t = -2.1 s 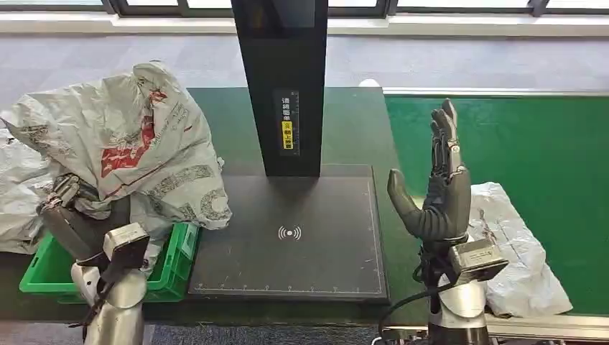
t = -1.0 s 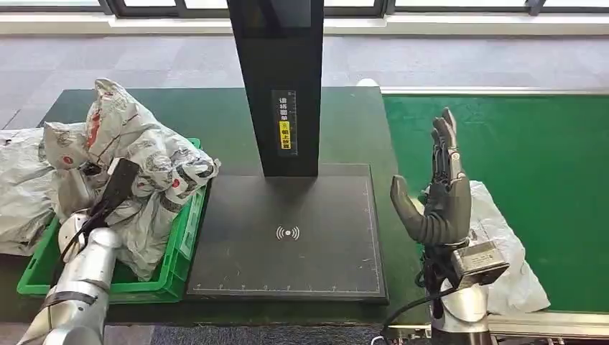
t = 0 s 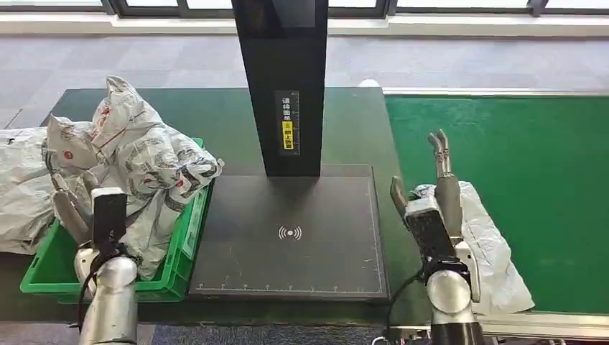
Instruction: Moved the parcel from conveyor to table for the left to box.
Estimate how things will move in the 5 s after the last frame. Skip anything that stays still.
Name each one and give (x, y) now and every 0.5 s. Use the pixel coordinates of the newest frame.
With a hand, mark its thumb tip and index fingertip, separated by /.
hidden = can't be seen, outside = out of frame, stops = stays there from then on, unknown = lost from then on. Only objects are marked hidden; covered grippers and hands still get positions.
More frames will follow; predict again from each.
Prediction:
plain grey-white plastic parcel: (471, 249) (459, 248) (459, 248) (442, 240) (431, 239) (426, 227) (382, 192) (326, 178) (314, 179) (305, 199) (295, 220)
white parcel with red and black print: (128, 159) (130, 160) (131, 160) (127, 162) (110, 168) (115, 166) (120, 164) stops
left robot hand: (89, 174)/(49, 154) (113, 181)/(84, 150) (111, 180)/(82, 149) (127, 180)/(101, 145) (130, 177)/(106, 148) (129, 187)/(104, 159) (128, 184)/(105, 154) (137, 174)/(116, 144) (145, 165)/(125, 136) (149, 167)/(129, 137) (153, 168)/(133, 138)
right robot hand: (396, 178)/(441, 131) (483, 254)/(517, 239) (488, 256)/(519, 246) (418, 233)/(442, 214) (407, 230)/(432, 214) (409, 215)/(434, 201) (393, 185)/(417, 175) (340, 173)/(365, 157) (326, 170)/(350, 153) (316, 184)/(333, 159) (306, 197)/(315, 165)

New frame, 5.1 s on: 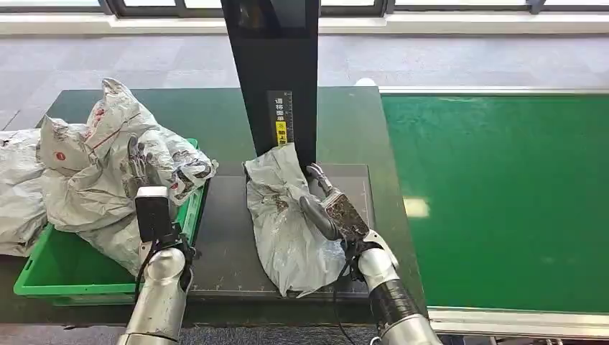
plain grey-white plastic parcel: (293, 224) (296, 228) (296, 228) (297, 228) (296, 224) (285, 218) (272, 213) (227, 198) (133, 169) (76, 129) (112, 121)
left robot hand: (154, 169)/(134, 138) (192, 169)/(177, 132) (304, 241)/(302, 184) (304, 254)/(308, 200) (311, 253)/(318, 217) (301, 250)/(302, 222) (290, 244)/(288, 215) (238, 227)/(228, 199) (121, 196)/(97, 173) (40, 155)/(13, 136) (88, 116)/(64, 95)
right robot hand: (304, 200)/(311, 166) (327, 181)/(327, 134) (351, 192)/(373, 110) (344, 189)/(371, 110) (340, 183)/(366, 102) (337, 184)/(363, 102) (337, 187)/(363, 105) (337, 189)/(363, 108) (334, 189)/(362, 108) (324, 183)/(347, 95) (315, 186)/(336, 100)

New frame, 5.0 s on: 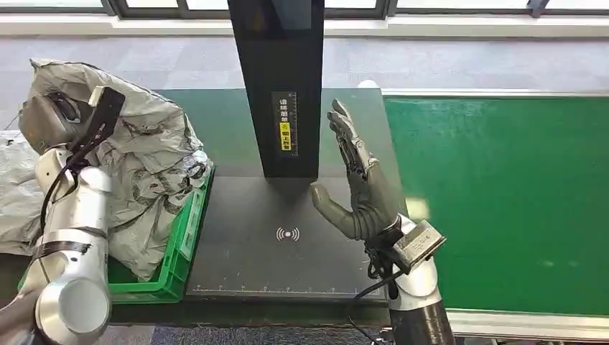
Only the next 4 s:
plain grey-white plastic parcel: (112, 121) (137, 108) (144, 111) (148, 110) (145, 110) (155, 117) (167, 126) (186, 131) (190, 132)
left robot hand: (88, 116)/(64, 95) (135, 145)/(111, 128) (142, 156)/(116, 137) (147, 158)/(122, 141) (147, 158)/(123, 140) (147, 157)/(123, 131) (147, 155)/(122, 120) (144, 141)/(100, 104) (123, 151)/(97, 125)
right robot hand: (315, 186)/(336, 100) (312, 188)/(331, 103) (312, 188)/(332, 102) (313, 186)/(334, 102) (317, 184)/(340, 100) (319, 186)/(342, 104) (320, 189)/(342, 108) (324, 196)/(348, 117) (329, 191)/(359, 114)

